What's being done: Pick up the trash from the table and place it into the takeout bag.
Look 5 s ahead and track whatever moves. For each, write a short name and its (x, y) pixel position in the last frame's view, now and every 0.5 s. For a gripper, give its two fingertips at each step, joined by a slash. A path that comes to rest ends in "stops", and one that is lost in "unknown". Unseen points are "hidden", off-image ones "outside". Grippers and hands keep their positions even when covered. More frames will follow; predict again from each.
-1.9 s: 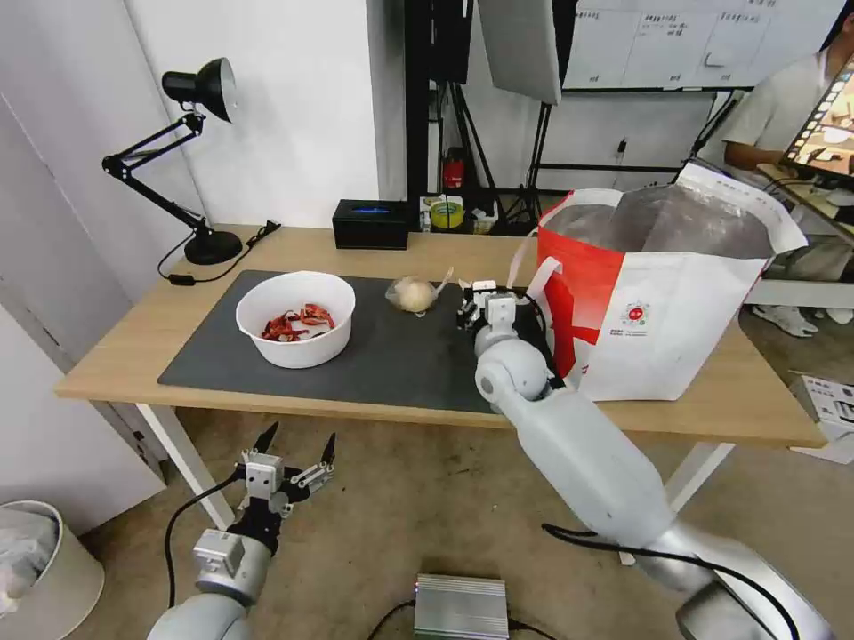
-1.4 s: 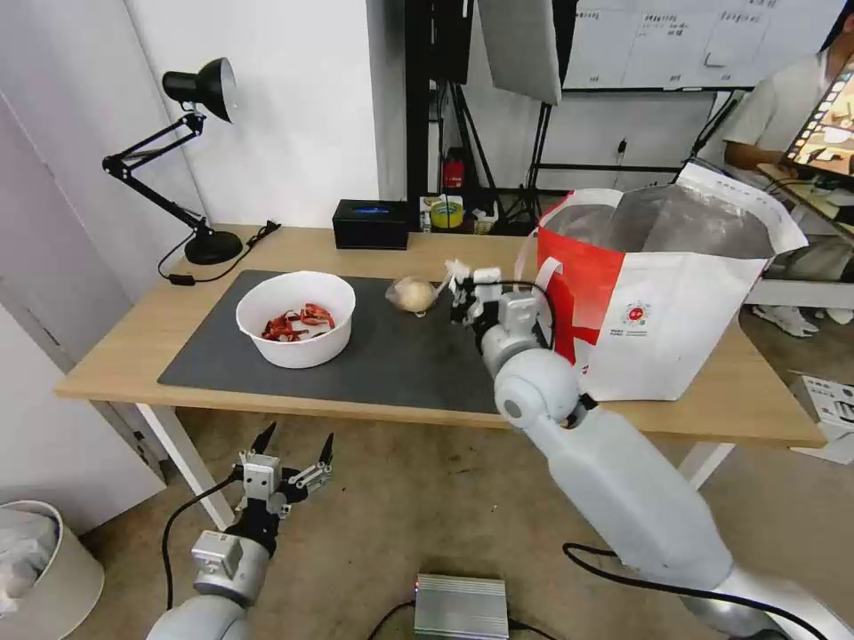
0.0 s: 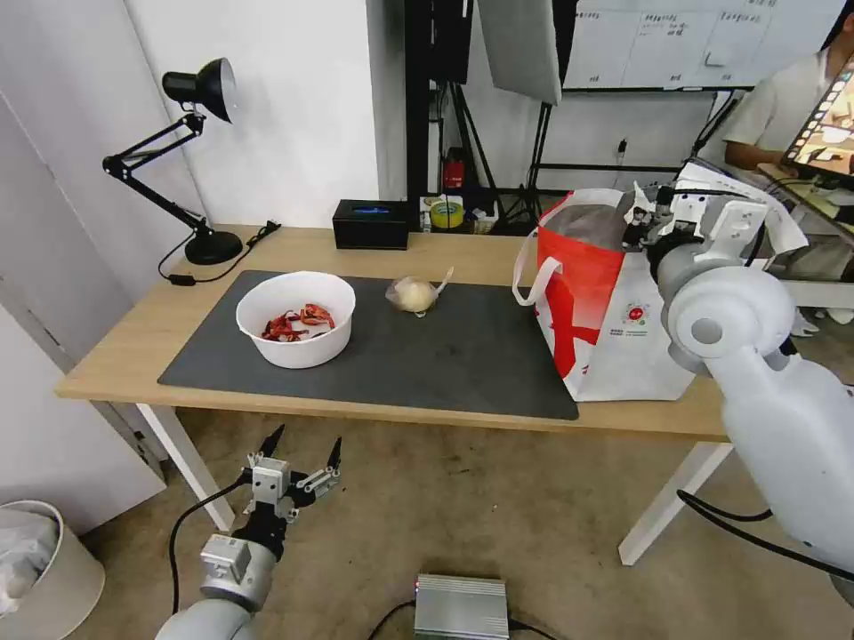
crumpled white tissue: (642, 203) (622, 233) hidden hidden hidden hidden hidden hidden hidden hidden hidden
robot's right gripper: (639, 210)/(639, 210) (644, 220)/(621, 217) (663, 225)/(605, 217) (648, 196)/(584, 189) (573, 250)/(512, 264) (559, 317)/(499, 333) (562, 387)/(501, 402) (575, 411)/(513, 421) (576, 417)/(515, 426) (554, 375)/(494, 388) (518, 331)/(462, 348)

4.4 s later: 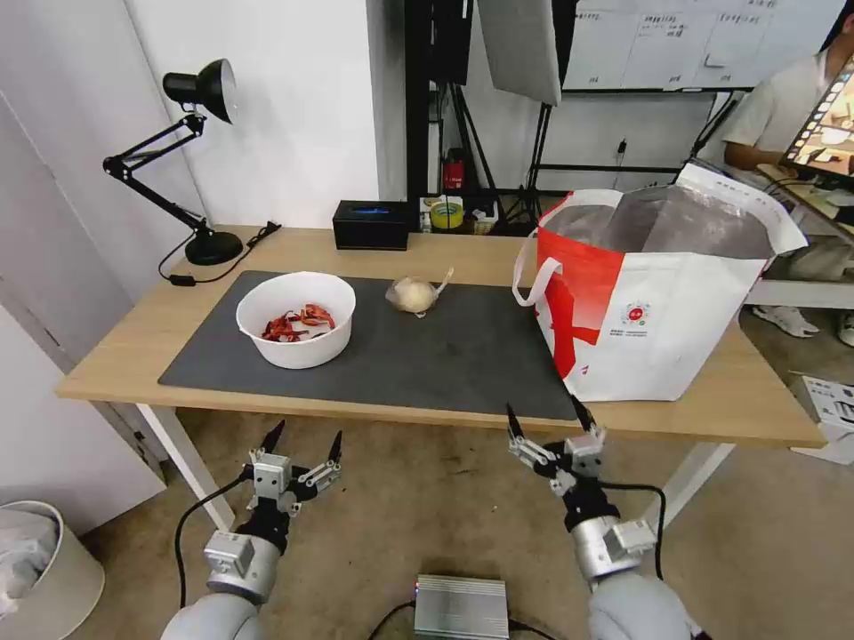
clear plastic food cup with spoon: (414, 295) (414, 295) (414, 295) (414, 295) (414, 295) (414, 295) (414, 295) (417, 292) (422, 288) (452, 285) (507, 255)
robot's right gripper: (567, 394)/(506, 405) (526, 341)/(469, 357) (486, 304)/(432, 318) (455, 264)/(407, 274) (445, 265)/(401, 276) (442, 277)/(401, 286) (440, 285)/(400, 296) (437, 293)/(408, 300) (427, 290)/(421, 292) (447, 291)/(444, 292) (522, 243)/(519, 244)

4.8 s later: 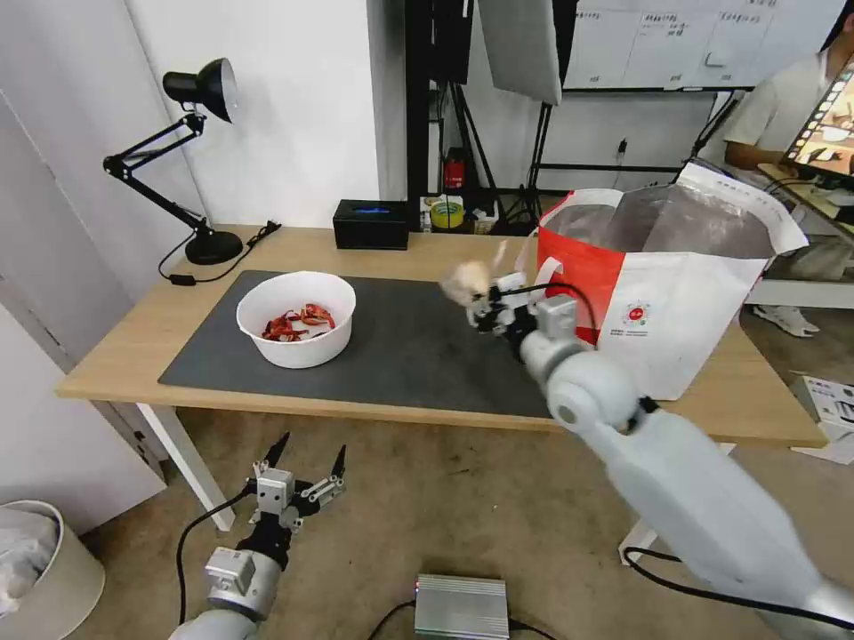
clear plastic food cup with spoon: (470, 283) (564, 214) (614, 197) (635, 214) hidden hidden hidden hidden hidden hidden hidden
robot's right gripper: (484, 280)/(481, 281) (577, 202)/(573, 202) (639, 216)/(635, 216) (643, 226)/(639, 225) (659, 229)/(622, 220) (677, 222)/(612, 211) (610, 216)/(547, 222) (581, 300)/(518, 318) (586, 351)/(522, 367) (595, 372)/(531, 381) (586, 404)/(524, 409)

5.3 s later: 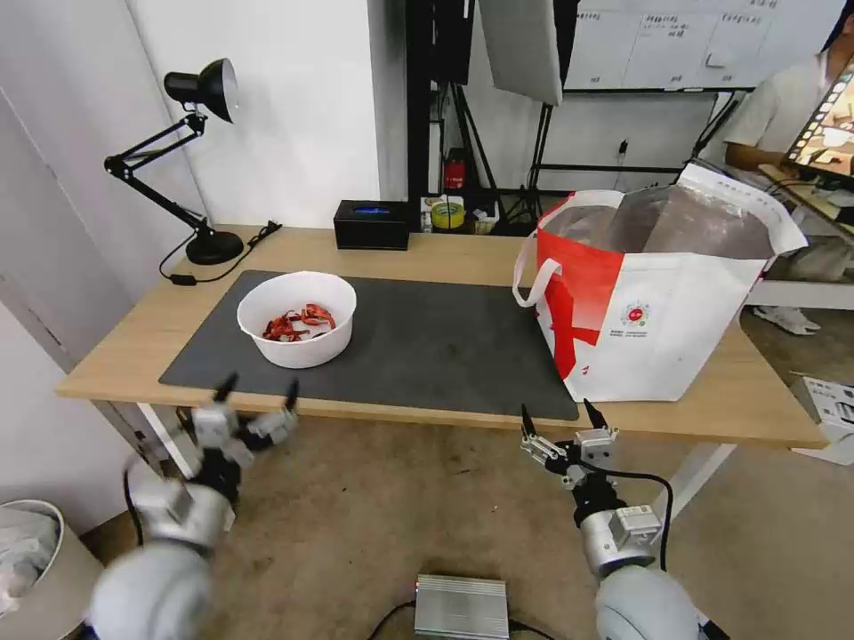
white bowl with red shells: (296, 319) (296, 319) (296, 319) (296, 319) (296, 319) (296, 319) (302, 314) (310, 308) (342, 261) (410, 204) (518, 155)
robot's left gripper: (250, 399)/(313, 406) (196, 297)/(255, 295) (191, 295)/(239, 281) (216, 306)/(263, 294) (220, 320)/(269, 313) (235, 323)/(276, 318) (255, 324)/(268, 322) (264, 294)/(264, 294) (294, 242)/(294, 242) (358, 184)/(358, 184) (463, 130)/(463, 130)

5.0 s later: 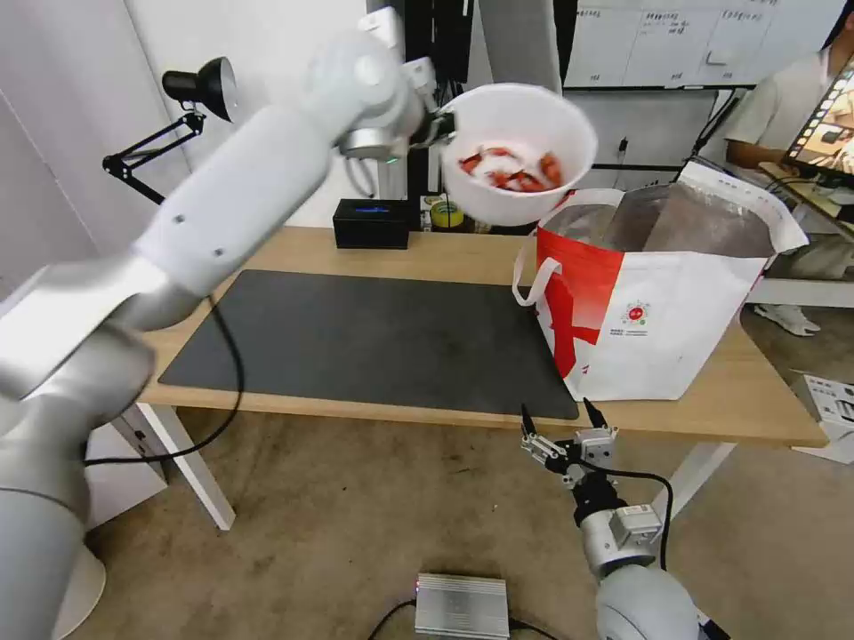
white bowl with red shells: (518, 155) (617, 167) (602, 187) hidden hidden hidden hidden hidden hidden hidden hidden
red and white takeout bag: (649, 287) (649, 287) (645, 285) (641, 286) (637, 287) (633, 288) stops
robot's left gripper: (463, 130)/(463, 130) (543, 148)/(543, 148) (538, 171)/(538, 171) (554, 196)/(554, 196) (543, 222)/(544, 223) (533, 211)/(562, 218) (497, 153)/(562, 156) (343, 171)/(405, 178) (243, 271)/(304, 273) (223, 370)/(283, 365) (235, 399)/(295, 395)

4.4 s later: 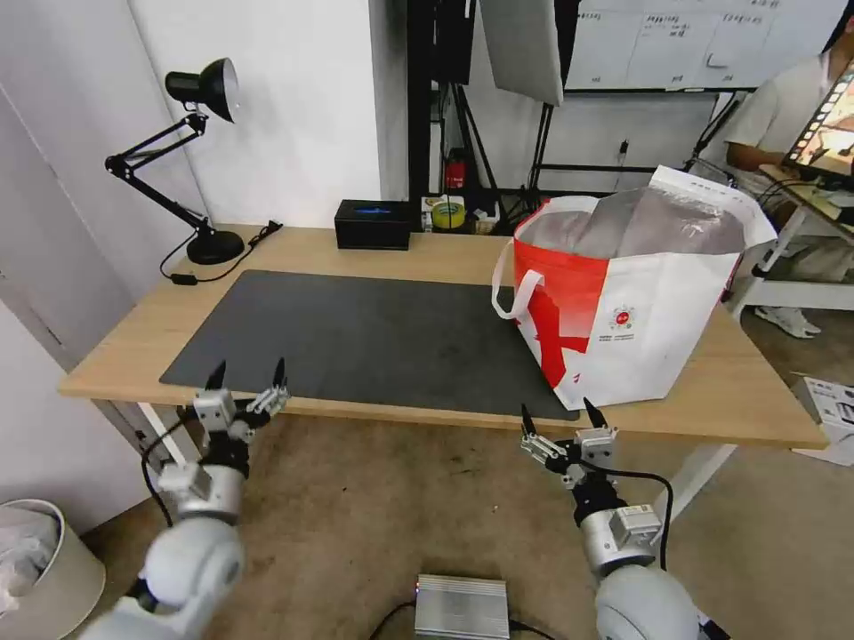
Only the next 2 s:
robot's left gripper: (222, 365)/(283, 360) (232, 394)/(293, 390) (237, 400)/(297, 396) stops

